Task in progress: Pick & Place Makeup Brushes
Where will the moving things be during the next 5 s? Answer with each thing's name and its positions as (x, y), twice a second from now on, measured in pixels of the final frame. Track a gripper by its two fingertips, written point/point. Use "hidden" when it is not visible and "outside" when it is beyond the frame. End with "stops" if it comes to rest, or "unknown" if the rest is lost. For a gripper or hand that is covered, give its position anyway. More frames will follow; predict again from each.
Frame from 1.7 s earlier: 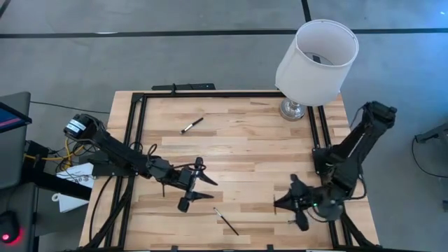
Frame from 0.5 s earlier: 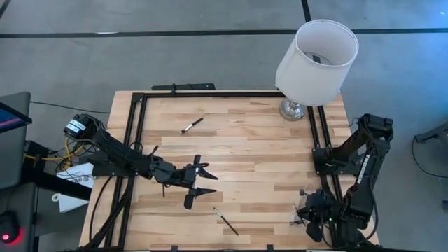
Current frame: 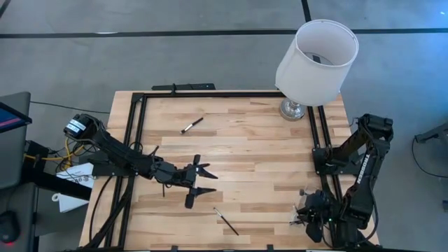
robot's right gripper: (298, 218)/(299, 214) (297, 219)/(298, 215) (295, 219)/(296, 215) (296, 220)/(297, 217) (301, 223)/(301, 223) (286, 204)/(287, 201) (288, 209)/(291, 201) (292, 209)/(293, 206) (296, 217)/(296, 216) (294, 223)/(294, 221) (294, 220)/(295, 217)

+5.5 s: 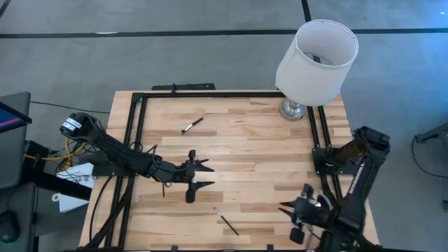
slim makeup brush: (226, 221) (226, 221) (226, 221) (226, 221) (226, 221) (226, 221) (226, 221) (238, 217) (251, 213) hidden hidden
robot's left gripper: (215, 172)/(214, 182) (200, 174)/(200, 185) (189, 193)/(185, 205) (183, 200)/(178, 212) (183, 199)/(179, 211) (184, 197)/(180, 209) (184, 197)/(180, 209) (184, 197)/(180, 208) (185, 192)/(182, 204) (188, 187)/(186, 199) (186, 192)/(183, 203)
robot's right gripper: (278, 207)/(279, 204) (246, 215)/(246, 211) (222, 218)/(222, 214) (219, 218)/(220, 211) (219, 217)/(220, 211) (220, 217)/(221, 212) (222, 214)/(222, 213) (234, 210)/(234, 210) (271, 213)/(272, 213) (248, 214)/(248, 212) (248, 220)/(250, 215)

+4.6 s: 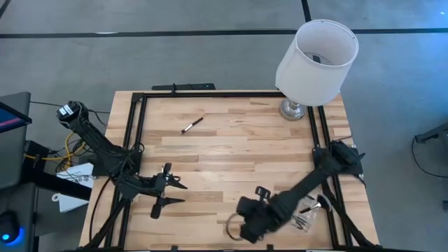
slim makeup brush: hidden hidden (254, 216) (254, 215) (258, 212) (286, 213) (295, 216) (297, 217) stops
robot's left gripper: (188, 189)/(185, 201) (186, 191)/(184, 202) (187, 190)/(184, 201) (187, 190)/(184, 201) (187, 190)/(184, 201) (187, 190)/(184, 201) (187, 190)/(184, 201) (187, 190)/(184, 201) (187, 190)/(184, 201) (189, 182)/(188, 193) (192, 162)/(194, 171)
robot's right gripper: (246, 215)/(247, 212) (250, 220)/(251, 216) (248, 217)/(250, 212) (250, 215)/(250, 213) (251, 211)/(251, 211) (285, 206)/(285, 206) (295, 214)/(295, 214) (296, 217)/(297, 215) (295, 220)/(297, 216) (289, 219)/(291, 216) (254, 191)/(256, 187)

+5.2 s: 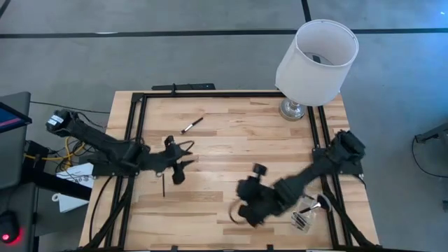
thick black and silver makeup brush: (192, 126) (192, 126) (192, 126) (192, 126) (193, 128) (199, 144) (199, 163) (201, 169) (202, 171) (203, 171) (212, 171)
robot's left gripper: (193, 154)/(195, 160) (184, 126)/(189, 133) (184, 120)/(189, 127) (184, 125)/(188, 130) (187, 130)/(187, 130) (193, 146)/(194, 147) (195, 163)/(195, 163) (197, 169)/(198, 170) (197, 171)/(198, 173) (198, 171)/(198, 172) (199, 167)/(199, 172)
robot's right gripper: (238, 186)/(240, 182) (228, 161)/(228, 157) (227, 166)/(228, 162) (226, 164)/(226, 160) (226, 159)/(226, 155) (211, 163)/(210, 161) (204, 173)/(201, 167) (202, 172)/(200, 163) (201, 169)/(200, 165) (200, 170)/(200, 169) (209, 170)/(209, 169)

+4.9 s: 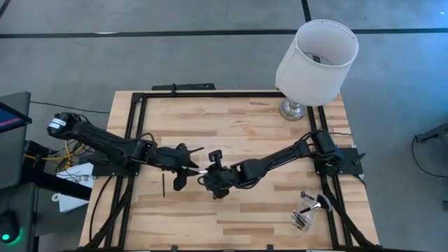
thick black and silver makeup brush: (206, 172) (236, 168) (269, 170) (283, 173) (278, 177) (253, 182) (233, 173) (233, 172) (232, 172) (232, 174) (228, 181)
robot's left gripper: (199, 168)/(199, 173) (192, 167)/(192, 172) (191, 175)/(191, 180) (194, 175)/(193, 180) (218, 178)/(218, 183) (227, 184)/(226, 190) (230, 171)/(230, 183) (230, 170)/(230, 177) (230, 172)/(230, 177) (230, 173)/(230, 174) (228, 178)/(228, 179)
robot's right gripper: (205, 170)/(205, 169) (230, 169)/(230, 167) (270, 168)/(270, 166) (284, 181)/(284, 179) (273, 179)/(273, 177) (247, 181)/(247, 180) (231, 172)/(231, 170) (230, 171)/(231, 169) (230, 172)/(231, 169) (230, 172)/(231, 170) (229, 185)/(230, 181)

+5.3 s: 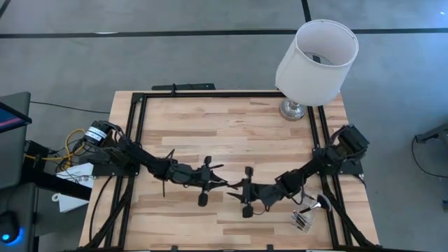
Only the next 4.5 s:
thick black and silver makeup brush: (225, 185) (225, 185) (223, 190) (225, 190) (227, 191) (228, 188) (269, 182) (296, 185) (304, 185) (309, 187)
robot's left gripper: (227, 183)/(227, 184) (226, 185)/(226, 185) (224, 191)/(224, 192) (225, 189)/(225, 190) (227, 190)/(227, 191) (228, 186)/(227, 190) (223, 190)/(222, 197) (217, 186)/(216, 191) stops
robot's right gripper: (227, 193)/(227, 188) (225, 192)/(225, 187) (229, 191)/(230, 186) (227, 193)/(227, 185) (226, 192)/(226, 185) (226, 189)/(226, 187) (260, 182)/(260, 180) (288, 187)/(288, 185) (301, 181)/(302, 179) (307, 190)/(307, 188)

